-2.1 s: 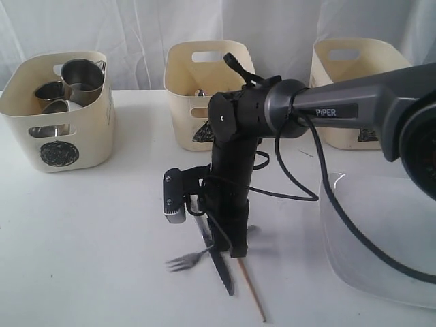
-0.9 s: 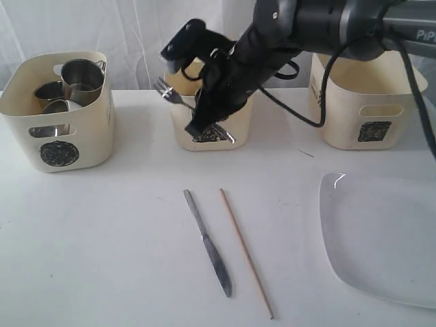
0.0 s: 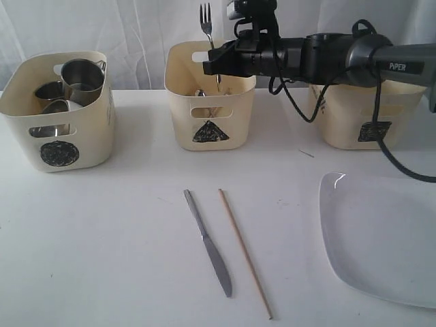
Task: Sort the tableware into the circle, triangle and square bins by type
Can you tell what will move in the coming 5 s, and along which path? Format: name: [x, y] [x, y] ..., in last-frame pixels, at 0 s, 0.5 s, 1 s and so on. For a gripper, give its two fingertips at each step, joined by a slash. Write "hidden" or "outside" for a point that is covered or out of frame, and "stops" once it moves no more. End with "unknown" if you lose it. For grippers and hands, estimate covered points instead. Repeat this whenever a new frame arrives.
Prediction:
metal table knife: [208, 244] [208, 244] [208, 244] [208, 244] [208, 244] [208, 244] [206, 245] [206, 245] [211, 242] [216, 240] [230, 234]
wooden chopstick: [246, 254] [246, 254] [246, 254] [246, 254] [246, 254] [246, 254] [246, 254] [246, 254] [246, 254] [248, 253] [260, 247]
black robot gripper: [204, 69]/[210, 55] [204, 49]/[208, 45] [234, 122]/[239, 104] [234, 214]/[249, 201] [199, 229]/[214, 221] [188, 235]/[205, 226] [191, 238]/[207, 231] [193, 237]/[208, 231] [199, 236]/[207, 232] [205, 235]/[212, 231] [220, 231]/[227, 226]

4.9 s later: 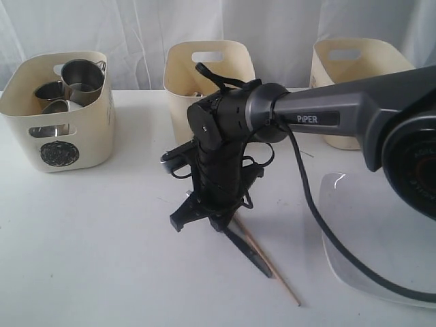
metal table knife: [230, 234] [234, 232] [234, 232] [232, 235] [230, 236] [227, 235] [221, 232] [201, 178] [174, 73] [221, 34] [229, 27]
wooden chopstick: [258, 249] [269, 240] [273, 235] stops
black robot gripper: [219, 231]/[226, 226] [223, 230]/[230, 225] [223, 230]/[236, 218] [216, 235]/[230, 226] [217, 235]/[227, 229] [216, 233]/[223, 228] [211, 230]/[217, 225] [191, 177]/[198, 172] [169, 74]/[176, 69] [214, 21]/[222, 19] [223, 27]/[231, 25]

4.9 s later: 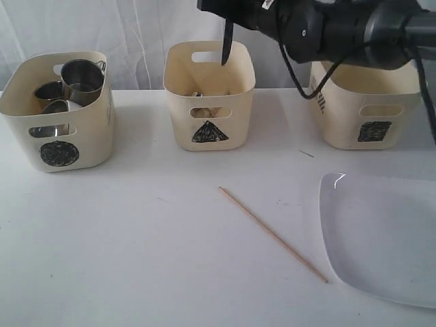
metal table knife: [230, 16] [229, 69] hidden hidden hidden hidden hidden hidden hidden hidden hidden
wooden chopstick: [273, 235] [273, 235] [273, 235] [273, 235] [273, 234] [258, 206] [205, 89] [208, 20] [202, 61] hidden hidden
black robot gripper: [225, 17]/[232, 16] [217, 68]/[226, 64] [237, 121]/[250, 120] [255, 227]/[267, 219] [255, 229]/[265, 223] [243, 201]/[249, 195] [197, 83]/[204, 79] [204, 14]/[211, 11] [200, 44]/[207, 37] [269, 61]/[279, 52] outside

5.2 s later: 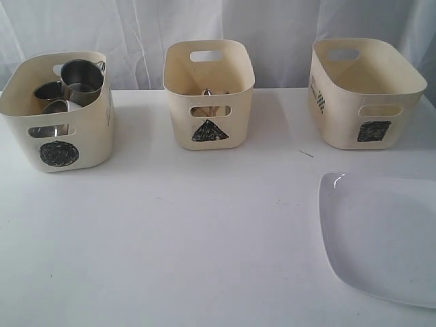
white square plate: [396, 238] [396, 238] [392, 235] [371, 221] [368, 214] [365, 207] [359, 183] [376, 106] [409, 3] [419, 0] [383, 71]

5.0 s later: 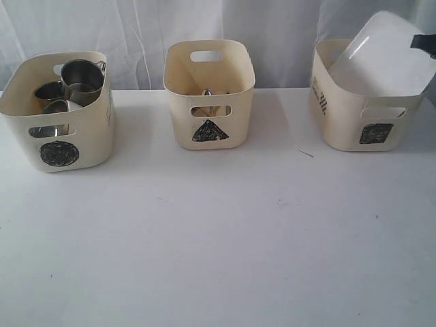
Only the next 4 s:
black robot gripper: [411, 45]/[417, 38] outside outside [423, 206]/[420, 258] outside outside outside outside outside

